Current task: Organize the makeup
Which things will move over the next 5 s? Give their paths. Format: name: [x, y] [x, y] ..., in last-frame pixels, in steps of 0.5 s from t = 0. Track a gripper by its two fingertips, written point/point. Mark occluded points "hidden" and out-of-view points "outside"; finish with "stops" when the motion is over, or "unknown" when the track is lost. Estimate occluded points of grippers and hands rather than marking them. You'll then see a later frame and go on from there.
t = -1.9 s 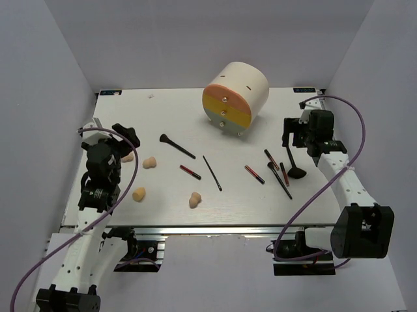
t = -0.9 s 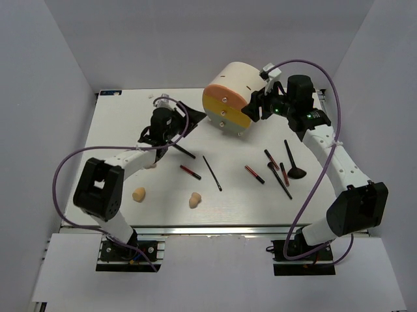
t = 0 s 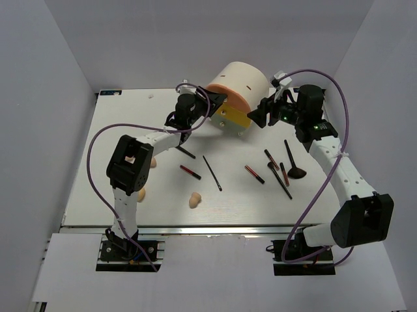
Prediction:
orange drawer: [227, 98] [227, 99] [223, 104] [221, 107] stops
beige gourd-shaped makeup sponge: [149, 163] [149, 163] [149, 163] hidden hidden [149, 163] [149, 163] [150, 163] [163, 148] [207, 102] [225, 95]
robot's left gripper: [222, 102]/[226, 95] [223, 99]/[225, 96] [216, 109]/[218, 107] [210, 116]/[215, 109] [206, 121]/[215, 111] [174, 123]/[174, 123] [135, 169]/[144, 153] [147, 167]/[152, 158] [165, 146]/[165, 146] [207, 99]/[207, 99] [223, 98]/[227, 91]
robot's right gripper: [248, 114]/[257, 106] [250, 116]/[259, 109] [255, 118]/[265, 111] [257, 124]/[268, 117] [256, 147]/[267, 136] [257, 154]/[262, 147] [255, 163]/[261, 155] [255, 164]/[260, 156] [244, 171]/[247, 162] [244, 173]/[246, 168] [244, 174]/[247, 167]

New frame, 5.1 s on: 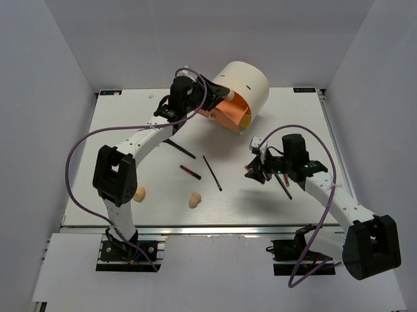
beige gourd-shaped makeup sponge: [227, 94] [233, 109] [229, 114] stops
beige gourd-shaped makeup sponge: [195, 200] [195, 200] [195, 200] [195, 200] [195, 200] [193, 199] [189, 197] [182, 195] [173, 193] [157, 197] [149, 200]
robot's left gripper: [223, 97]/[228, 90] [221, 97]/[229, 87] [187, 90]/[198, 82] [150, 131]/[165, 120] [135, 156]/[150, 143] [132, 165]/[148, 152] [131, 168]/[147, 155] [134, 173]/[149, 160] [135, 174]/[150, 160] [135, 178]/[150, 164] [109, 165]/[120, 149]
robot's right gripper: [244, 174]/[247, 167] [242, 177]/[245, 167] [232, 183]/[233, 172] [225, 186]/[225, 173] [221, 196]/[216, 179] [206, 211]/[199, 197] [195, 200]/[189, 186] [192, 199]/[188, 187] [183, 193]/[182, 187] [168, 187]/[168, 171] [147, 207]/[155, 193]

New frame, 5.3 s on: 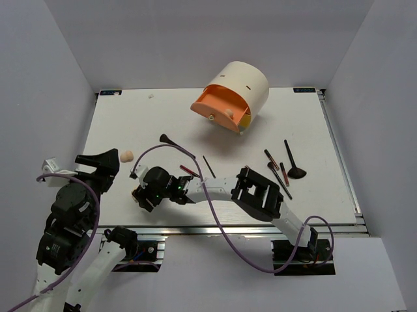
tan angled makeup sponge: [138, 194] [139, 195] [139, 195] [139, 195] [139, 195] [139, 195] [139, 194] [146, 176] [176, 127] [212, 92] [219, 95]
robot's left gripper: [104, 165]/[115, 148] [114, 169]/[122, 155] [135, 182]/[144, 164] [140, 187]/[148, 167] [140, 190]/[149, 170] [137, 199]/[146, 180] [138, 197]/[141, 189] [141, 188]/[141, 188] [181, 120]/[181, 120] [212, 90]/[212, 90] [215, 97]/[225, 90]
robot's right gripper: [140, 204]/[149, 192] [152, 196]/[153, 195] [187, 140]/[187, 140] [225, 96]/[225, 96] [219, 106]/[229, 97] [226, 90]/[238, 79] [237, 99]/[249, 90] [241, 98]/[252, 89] [245, 106]/[256, 97] [247, 117]/[259, 108] [249, 121]/[262, 112]

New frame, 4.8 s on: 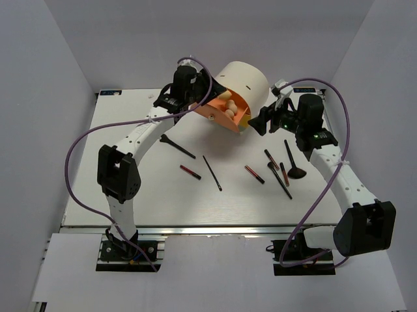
tan angled makeup sponge: [225, 94] [211, 97] [210, 97] [210, 97] [210, 97] [210, 97] [210, 97] [210, 97] [210, 97] hidden [210, 97]
beige gourd-shaped makeup sponge: hidden hidden [127, 157] [127, 157] [127, 156] [131, 153] [136, 147] [187, 102] [222, 87] [219, 101] [216, 109]
robot's left gripper: [216, 94]/[225, 89] [214, 84]/[216, 83] [130, 137]/[139, 122] [123, 161]/[130, 145] [126, 160]/[131, 148] [130, 157]/[131, 155] [139, 149]/[140, 146] [189, 105]/[190, 103] [223, 91]/[224, 89] [217, 93]/[226, 84] [202, 111]/[202, 111]
robot's right gripper: [249, 121]/[261, 111] [249, 123]/[261, 113] [246, 142]/[254, 128] [245, 146]/[252, 132] [245, 147]/[253, 133] [246, 147]/[254, 134] [246, 148]/[254, 134] [246, 139]/[256, 127] [251, 134]/[262, 122] [252, 131]/[265, 118] [259, 103]/[259, 103]

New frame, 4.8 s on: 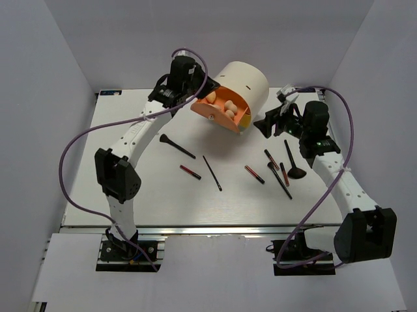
orange drawer: [220, 108] [220, 108] [224, 105] [227, 100] [228, 98] [228, 97] [228, 97] [228, 97] [227, 99] [223, 103] [222, 106]
yellow drawer: [226, 111] [226, 111] [227, 111] [227, 111] [228, 111] [228, 111] [228, 111] [228, 111] [226, 113] [223, 118] [221, 121]
robot's left gripper: [218, 85]/[218, 85] [197, 119]/[197, 119] [210, 112]/[211, 111] [217, 101]/[221, 98] [216, 99]/[222, 94] [212, 117]/[218, 112] [219, 115]/[225, 109] [222, 113]/[226, 108] [223, 113]/[225, 110] [217, 123]/[219, 120] [215, 127]/[217, 124]
robot's right gripper: [254, 121]/[265, 113] [258, 102]/[258, 102] [260, 101]/[261, 100] [260, 102]/[261, 101] [260, 103]/[261, 102] [253, 116]/[260, 110] [254, 117]/[262, 111] [254, 117]/[262, 111] [254, 119]/[262, 113] [255, 120]/[263, 114] [249, 122]/[262, 112]

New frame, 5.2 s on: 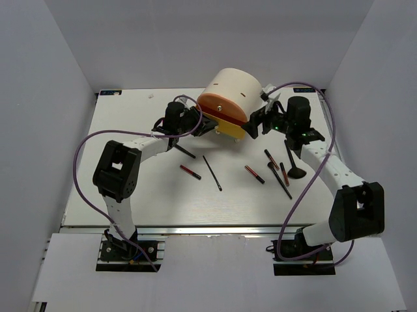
red lip gloss with black cap: [255, 174] [255, 174] [255, 174] [255, 174] [255, 174] [255, 174] hidden [254, 172] [255, 179] [234, 139] [223, 109]
robot's left gripper: [215, 127]/[217, 124] [215, 127]/[217, 124] [213, 131]/[215, 129] [210, 136]/[216, 130] [204, 132]/[213, 124] [174, 149]/[183, 143] [167, 167]/[179, 157] [170, 168]/[180, 158] [181, 176]/[190, 166] [181, 179]/[189, 167] [183, 175]/[191, 164]
robot's right gripper: [241, 125]/[254, 113] [239, 112]/[252, 103] [239, 107]/[251, 99] [237, 108]/[254, 96] [251, 107]/[268, 92] [256, 179]/[261, 171] [251, 181]/[259, 171] [251, 176]/[257, 170] [255, 179]/[255, 179] [231, 132]/[231, 130] [223, 113]/[224, 110]

